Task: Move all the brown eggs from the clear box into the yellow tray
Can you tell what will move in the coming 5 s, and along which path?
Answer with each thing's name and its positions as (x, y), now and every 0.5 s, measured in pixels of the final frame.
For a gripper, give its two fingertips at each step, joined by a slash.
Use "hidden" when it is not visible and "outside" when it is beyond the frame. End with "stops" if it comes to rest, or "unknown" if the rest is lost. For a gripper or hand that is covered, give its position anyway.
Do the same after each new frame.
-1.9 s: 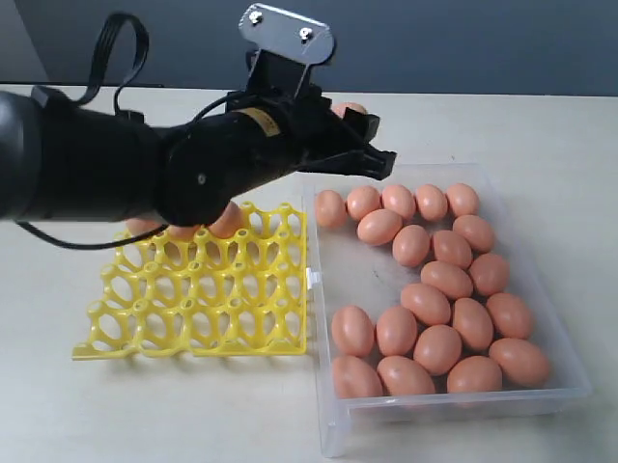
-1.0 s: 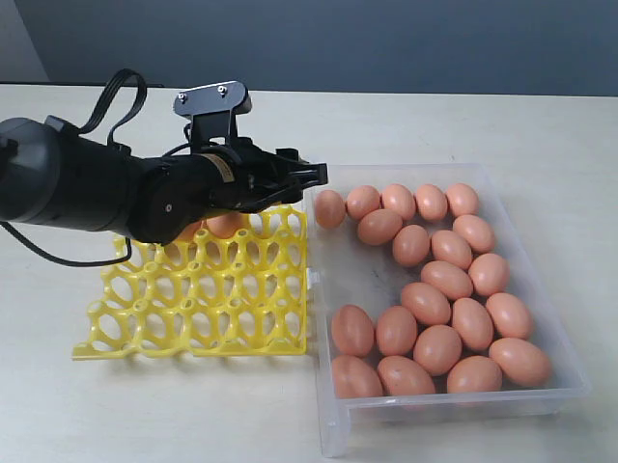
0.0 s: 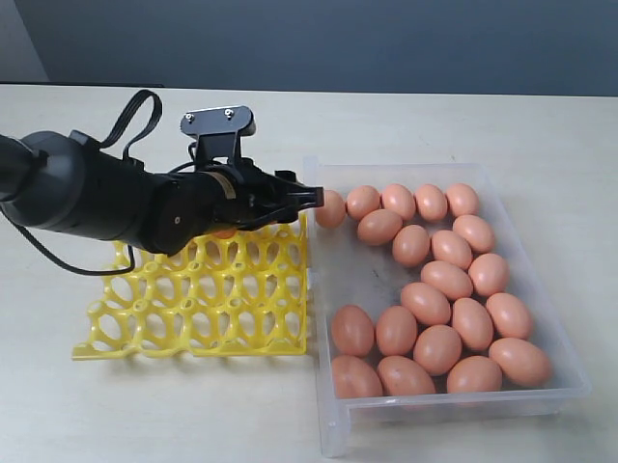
brown egg: (380, 227) (380, 227) (380, 227) (380, 227) (380, 227) (380, 227) (382, 227) (390, 228) (397, 229) (402, 230) (403, 230)
brown egg: (411, 245) (411, 245) (411, 245) (411, 245) (411, 245) (411, 245) (411, 248) (411, 254) (411, 261) stops
robot's left gripper: (269, 197)/(308, 196) (268, 202)/(307, 202) (265, 195)/(311, 195) (275, 172)/(310, 172) (329, 181)/(330, 182) (334, 140)/(357, 158) (385, 192)/(407, 214) (379, 218)/(400, 237) (383, 205)/(415, 233) (371, 225)/(398, 255) (382, 214)/(405, 247)

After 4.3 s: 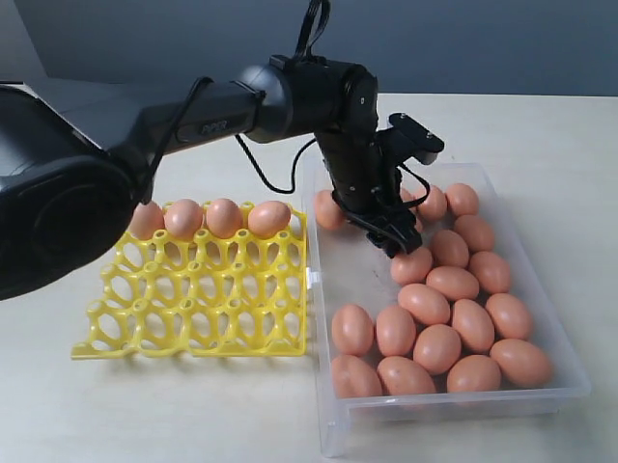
brown egg: (402, 230) (403, 230) (404, 230) hidden (435, 131) (352, 108) (225, 90) (147, 156) (118, 204) hidden hidden
robot's left gripper: (372, 223)/(399, 253) (378, 215)/(403, 246) (387, 223)/(406, 257) (390, 223)/(406, 253) (413, 168)/(440, 192) (383, 103)/(413, 116) (204, 120)/(245, 135) (114, 163)/(160, 167) (106, 237)/(150, 234) (114, 265)/(157, 262) (116, 266)/(176, 261)

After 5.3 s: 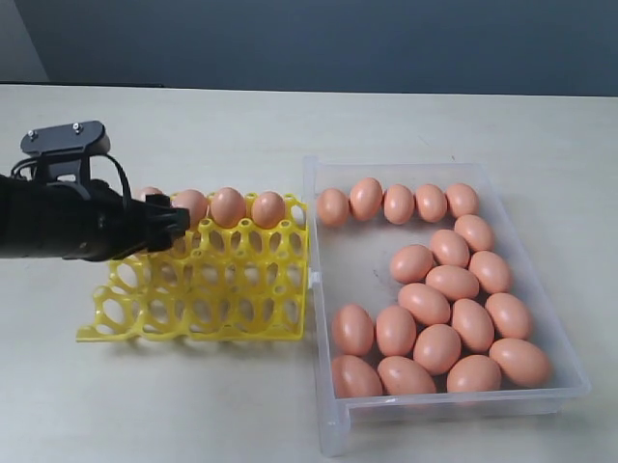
brown egg: (411, 263) (411, 263) (411, 263) (411, 263) (412, 258) (407, 255) (409, 252) hidden (289, 119) (257, 152) (241, 169)
robot's left gripper: (125, 239)/(184, 233) (163, 189)/(214, 183) (282, 165)/(320, 174) (385, 220)/(417, 251) (391, 243)/(422, 274) (394, 239)/(423, 270) (394, 243)/(419, 275) (399, 239)/(419, 266) (305, 129)/(322, 166) (232, 157)/(262, 184) (242, 148)/(277, 166)

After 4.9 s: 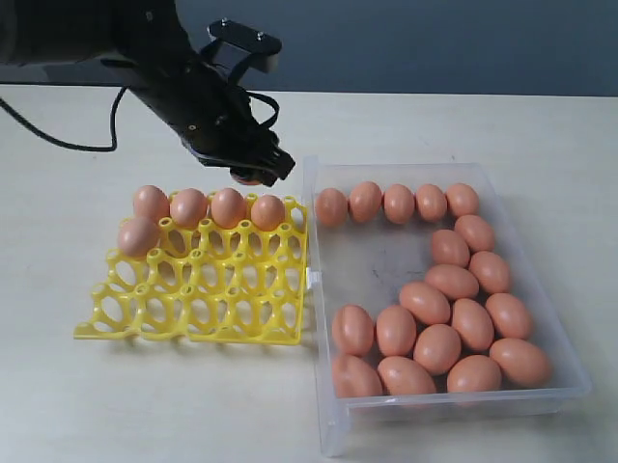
brown egg: (249, 167) (207, 176) (165, 185) (165, 206) (172, 221) hidden (180, 237) stops
robot's left gripper: (243, 162)/(276, 181) (162, 164)/(206, 174) (141, 188)/(185, 194) (153, 204)/(195, 209) (149, 215)/(202, 222) (206, 199)/(254, 214) (318, 152)/(355, 174) (358, 144)/(393, 159) (342, 14)/(384, 38) outside outside/(198, 12)

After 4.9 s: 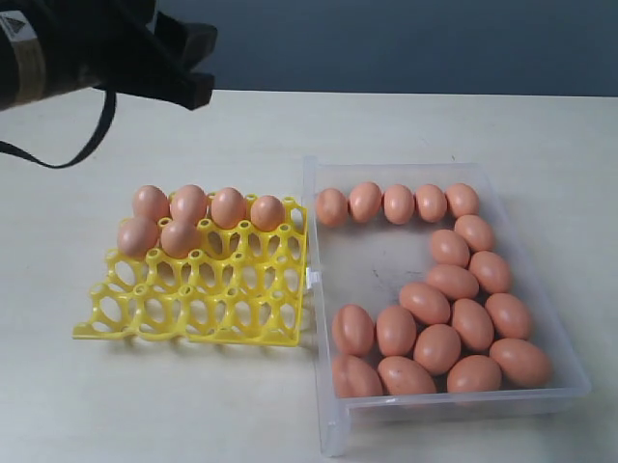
robot's left gripper: (152, 6)/(212, 39) outside (284, 119)/(322, 165) (332, 165)/(360, 195) (367, 161)/(396, 185) (404, 234)/(434, 265) (408, 288)/(431, 329) (405, 283)/(423, 326) (404, 213)/(427, 254) (218, 185)/(239, 230) (197, 206)/(216, 252)

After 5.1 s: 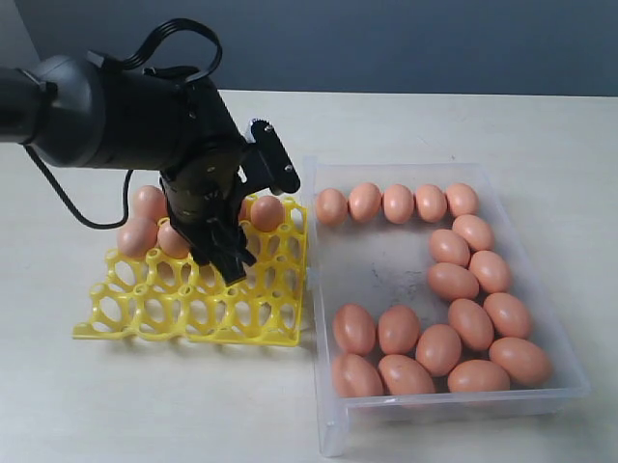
brown egg: (398, 330) (398, 330) (398, 330) (398, 330) (398, 330) (397, 329) (396, 329) (420, 248) (420, 159) (332, 154) (263, 180)
brown egg: (354, 329) (354, 329) (354, 329) (354, 329) (354, 329) (353, 328) (352, 328) (368, 324) (393, 317) (415, 305) (424, 299)
robot's left gripper: (200, 208)/(220, 254) (202, 212)/(226, 265) (193, 190)/(220, 246) (335, 217)/(375, 261) (366, 280)/(409, 314) (394, 304)/(437, 346) (378, 305)/(420, 346) (382, 314)/(411, 343) (408, 157)/(446, 183) (276, 155)/(318, 173) (251, 185)/(292, 196)

